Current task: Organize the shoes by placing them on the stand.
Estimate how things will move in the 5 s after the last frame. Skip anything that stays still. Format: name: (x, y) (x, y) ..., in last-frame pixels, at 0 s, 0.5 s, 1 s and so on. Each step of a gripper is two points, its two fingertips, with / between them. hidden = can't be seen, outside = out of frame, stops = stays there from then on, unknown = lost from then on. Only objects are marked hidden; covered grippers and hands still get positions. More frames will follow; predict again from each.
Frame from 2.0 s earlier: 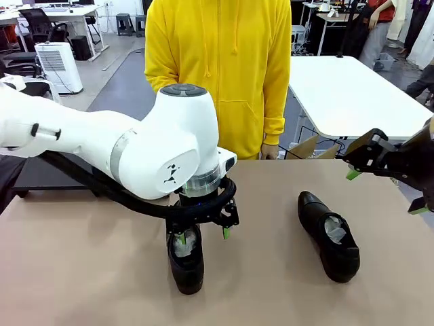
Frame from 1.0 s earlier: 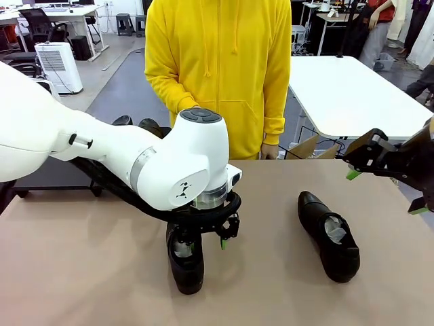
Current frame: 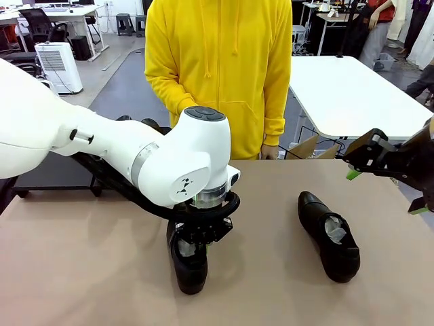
black leather shoe: (188, 247) (170, 204) (100, 147) (96, 145) (79, 137) (3, 103) (6, 128) (24, 135) (29, 142) (34, 145) (36, 147)
robot's left gripper: (205, 248)/(203, 248) (195, 213)/(193, 212) (123, 156)/(121, 155) (117, 152)/(114, 151) (107, 145)/(106, 144) (26, 108)/(24, 107) (20, 137)/(18, 137) (38, 141)/(36, 141) (41, 151)/(40, 150) (44, 150)/(42, 149) (46, 150)/(44, 149)

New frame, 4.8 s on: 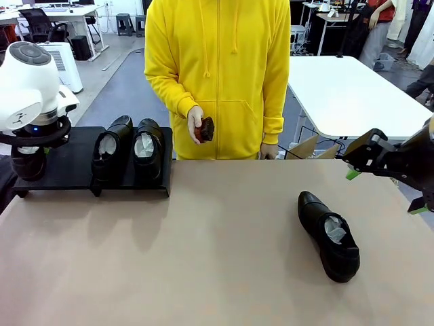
robot's left gripper: (45, 149)/(44, 149) (47, 151)/(43, 150) (51, 148)/(31, 144) (52, 140)/(15, 132) (55, 144)/(20, 136) (61, 143)/(26, 135) (79, 159)/(42, 149) (63, 165)/(25, 156) stops
robot's right gripper: (409, 208)/(354, 174) (409, 208)/(354, 174) (409, 208)/(354, 174) (409, 208)/(354, 174) (409, 208)/(354, 174) (409, 208)/(354, 174) (409, 208)/(354, 174) (406, 212)/(351, 181) (370, 247)/(320, 229) (343, 237)/(301, 229) (349, 233)/(310, 229)

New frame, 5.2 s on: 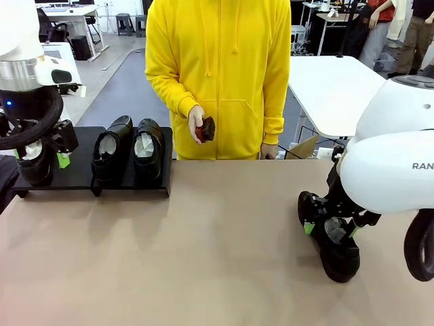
black leather shoe: (330, 237) (330, 237) (330, 237) (329, 237) (329, 237) (326, 233) (305, 221) (263, 230) (228, 238) (222, 245) (222, 245)
robot's right gripper: (348, 234)/(309, 230) (338, 239)/(300, 236) (336, 239)/(300, 238) (329, 242)/(296, 241) (321, 245)/(305, 245) (320, 244)/(319, 244) (291, 221)/(289, 221) (234, 240)/(233, 240) (217, 246)/(213, 246) (223, 244)/(200, 240) (232, 239)/(193, 231)

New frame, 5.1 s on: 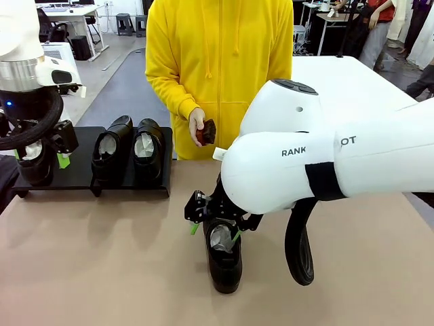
robot's left gripper: (63, 165)/(25, 156) (63, 165)/(25, 156) (63, 165)/(25, 156) (64, 166)/(26, 157) (143, 204)/(108, 198) (160, 185)/(123, 186) (179, 204)/(140, 204) (214, 235)/(176, 240) (215, 241)/(178, 244) (217, 253)/(181, 255) (215, 255)/(195, 255)
robot's right gripper: (231, 238)/(193, 231) (231, 238)/(193, 230) (231, 238)/(193, 230) (300, 216)/(259, 199) (351, 201)/(318, 170) (346, 195)/(316, 161) stops

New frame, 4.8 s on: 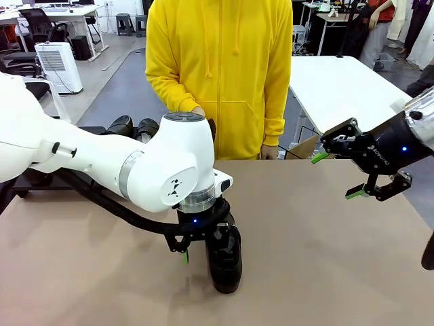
black leather shoe: (222, 245) (220, 246) (218, 248) (191, 217) (131, 149) (112, 134) (106, 123) (49, 99) (55, 113) (65, 124) (73, 132)
robot's left gripper: (215, 256)/(189, 258) (209, 255)/(202, 255) (204, 255)/(203, 255) (183, 236)/(181, 235) (116, 154)/(115, 154) (91, 143)/(89, 143) (90, 136)/(88, 136) (32, 115)/(31, 115) (37, 125)/(35, 125) (48, 138)/(47, 138) (58, 144)/(57, 144)

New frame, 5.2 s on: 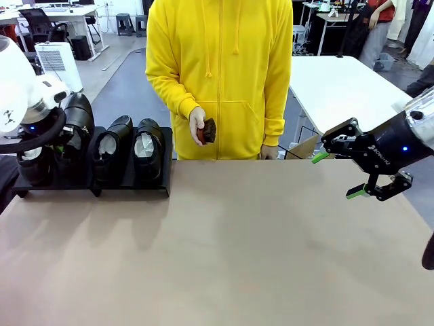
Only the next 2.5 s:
black leather shoe: (74, 136) (74, 143) (74, 147) (75, 151) stops
robot's left gripper: (59, 148)/(58, 148) (60, 151)/(56, 151) (68, 145)/(47, 144) (76, 125)/(42, 123) stops

